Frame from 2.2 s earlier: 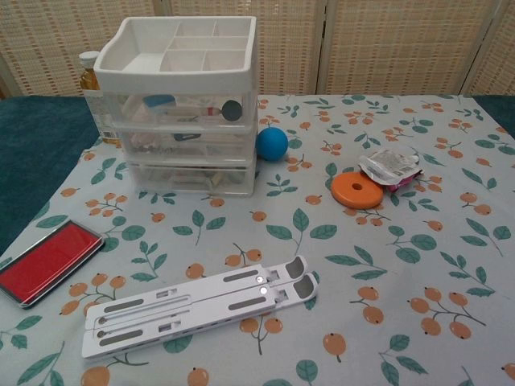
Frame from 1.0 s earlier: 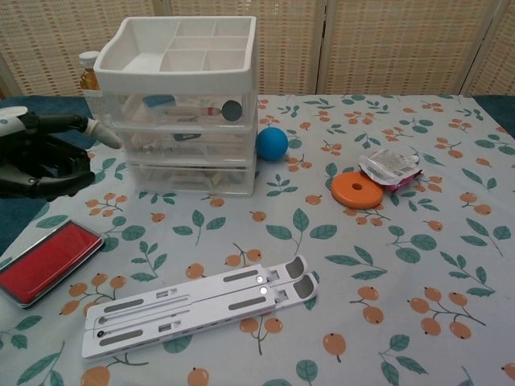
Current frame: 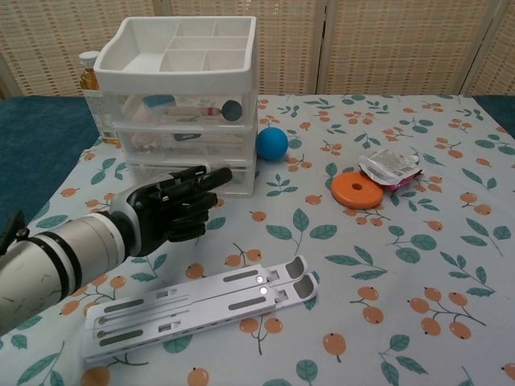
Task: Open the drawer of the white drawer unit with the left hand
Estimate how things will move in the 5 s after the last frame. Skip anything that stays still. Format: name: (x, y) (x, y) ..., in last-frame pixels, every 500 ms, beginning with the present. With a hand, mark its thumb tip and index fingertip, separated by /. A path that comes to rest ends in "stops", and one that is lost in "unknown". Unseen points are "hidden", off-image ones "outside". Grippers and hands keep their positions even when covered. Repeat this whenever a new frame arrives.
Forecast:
robot hand: (230, 173)/(211, 169) (211, 154)/(206, 171) (204, 146)/(201, 159) (204, 138)/(204, 150) (205, 137)/(207, 149) (206, 135)/(208, 147) (204, 138)/(208, 149) (203, 143)/(208, 153) (202, 150)/(207, 160) (201, 167)/(199, 176) (179, 168)/(184, 153)

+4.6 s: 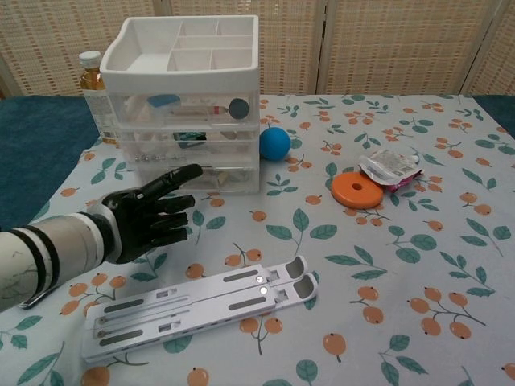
clear plastic drawer: (192, 144) (192, 144) (192, 144) (192, 144) (192, 147) (190, 156) (189, 166) (188, 176) stops
green toy tank: (189, 136) (189, 136) (189, 136) (189, 136) (189, 139) (187, 148) (186, 157) (186, 164) stops
robot hand: (200, 169)/(198, 179) (176, 168)/(182, 149) (159, 169)/(170, 131) (159, 176)/(164, 137) (161, 183)/(162, 146) (158, 187)/(164, 160) (155, 200)/(163, 170) (152, 211)/(161, 176) (149, 212)/(163, 177) (135, 189)/(160, 153) (140, 145)/(168, 110)

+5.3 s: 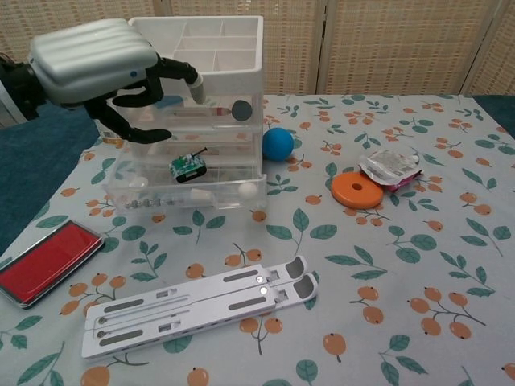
green toy tank: (188, 167) (188, 167) (188, 167) (188, 167) (190, 167) (190, 167) (191, 167) (192, 168) (192, 168) (181, 162) (156, 150)
robot hand: (170, 134)/(200, 101) (186, 159)/(213, 133) (183, 168)/(217, 142) (173, 174)/(213, 147) (175, 177)/(212, 152) (176, 178)/(210, 154) (179, 179)/(210, 156) (183, 180)/(211, 157) (184, 180)/(208, 157) (173, 176)/(195, 151) (148, 167)/(169, 138)

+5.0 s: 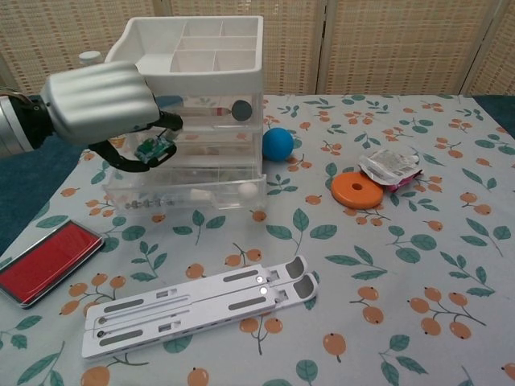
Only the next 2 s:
green toy tank: (156, 150) (86, 148) (45, 166) (59, 188) (80, 199)
robot hand: (148, 167)/(169, 138) (80, 166)/(97, 133) (43, 182)/(55, 152) (52, 195)/(68, 162) (62, 197)/(87, 158)

